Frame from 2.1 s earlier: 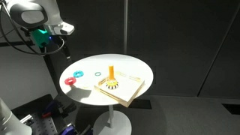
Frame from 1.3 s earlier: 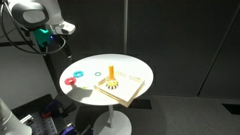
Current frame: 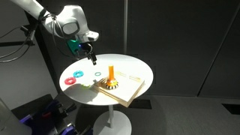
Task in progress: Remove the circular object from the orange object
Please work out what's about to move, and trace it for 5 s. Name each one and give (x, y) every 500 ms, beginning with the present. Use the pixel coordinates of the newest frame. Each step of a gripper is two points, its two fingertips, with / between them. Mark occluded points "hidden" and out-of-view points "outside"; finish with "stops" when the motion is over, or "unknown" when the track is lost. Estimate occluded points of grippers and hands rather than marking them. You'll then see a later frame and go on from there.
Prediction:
gripper: (95, 65)/(90, 60) (96, 64)/(91, 59) (102, 68)/(97, 62) (106, 73)/(102, 68) (109, 77)/(106, 72) (110, 80)/(106, 74) (111, 81)/(107, 76) (111, 83)/(108, 77) (112, 83)/(109, 77) (113, 83)/(109, 77) (113, 79)/(110, 74)

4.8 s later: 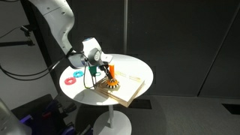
clear plastic ring: (112, 78) (112, 72) (111, 66) (109, 60) (105, 61) (100, 63) (96, 66) (94, 72) (92, 76) (92, 80) (92, 83)
gripper: (113, 81)/(110, 76) (112, 75)/(109, 70) (111, 70)/(107, 65) (110, 65)/(107, 59) (105, 62)/(102, 56) (98, 64)/(95, 58) (95, 70)/(93, 64) (94, 76)/(91, 69) (91, 80)/(89, 74) (92, 84)/(89, 78) (92, 87)/(89, 81)

